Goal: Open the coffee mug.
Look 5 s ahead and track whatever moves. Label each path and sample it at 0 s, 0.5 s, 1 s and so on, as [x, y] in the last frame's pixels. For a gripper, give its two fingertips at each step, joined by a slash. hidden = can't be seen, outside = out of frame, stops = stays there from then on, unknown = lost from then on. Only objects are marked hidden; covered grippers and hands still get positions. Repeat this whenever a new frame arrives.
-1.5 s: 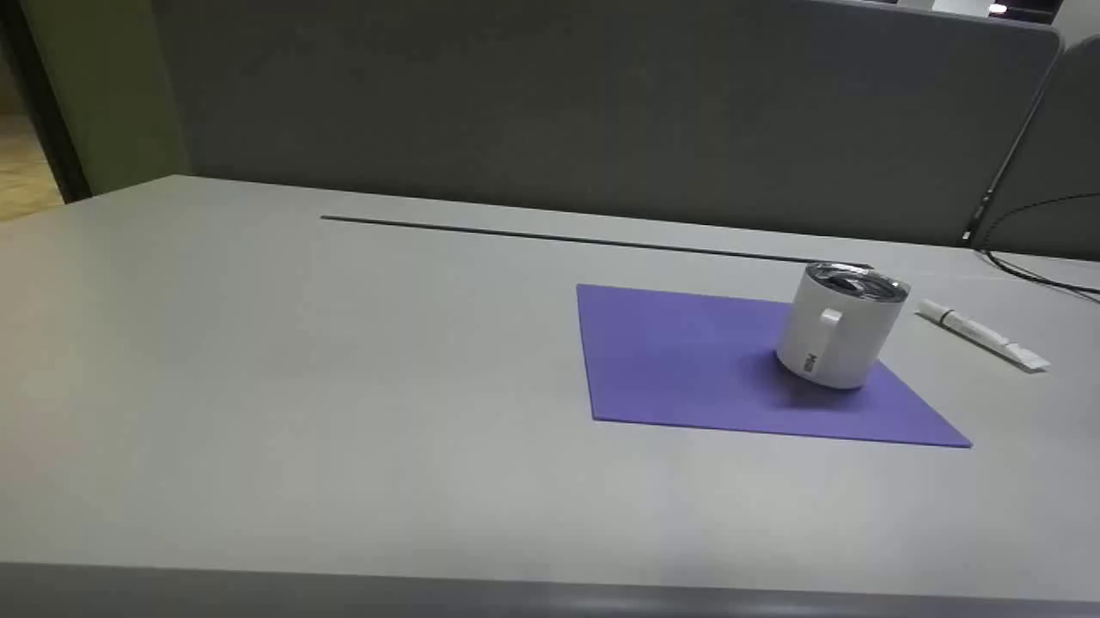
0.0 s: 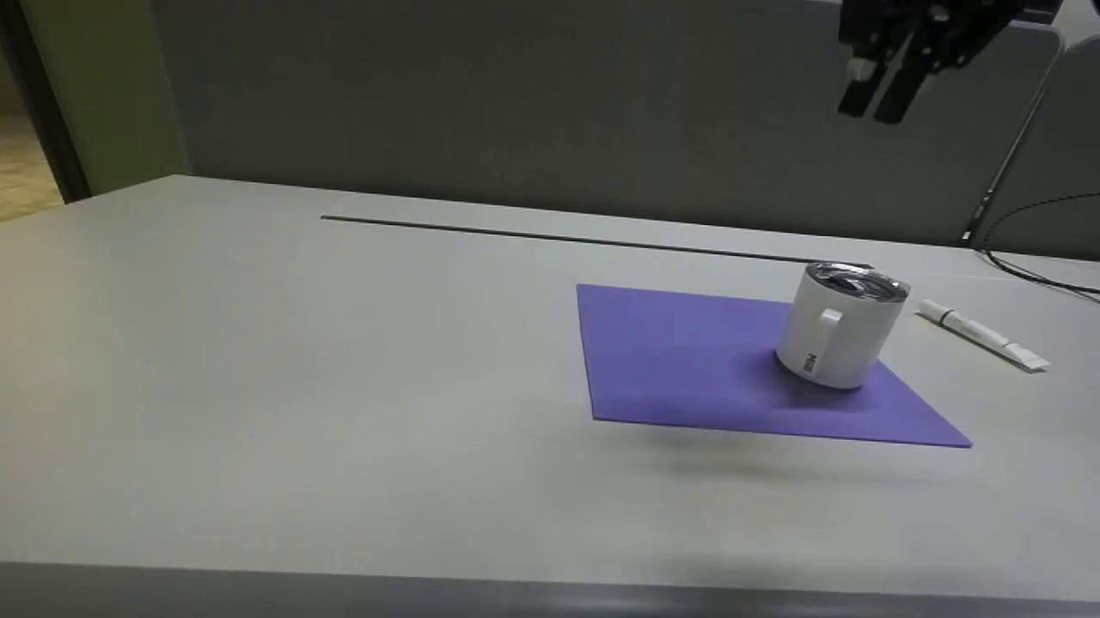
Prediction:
black robot gripper: [849, 115]/[887, 122] [856, 157]/[882, 163] [863, 199]/[878, 204] [865, 233]/[871, 238] [855, 253]/[861, 258] [847, 268]/[852, 273] [839, 275]/[843, 279] [834, 280]/[838, 283] [839, 281]/[843, 284] stops

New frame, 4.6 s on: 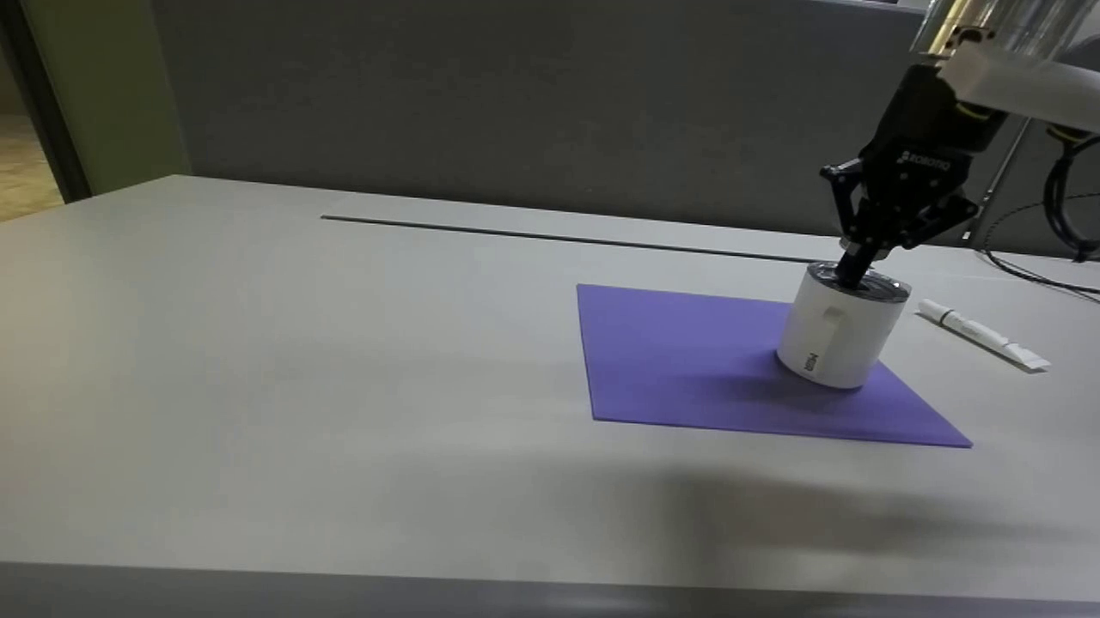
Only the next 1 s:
black robot gripper: [844, 282]/[849, 285] [842, 277]/[848, 281] [842, 211]/[856, 216]

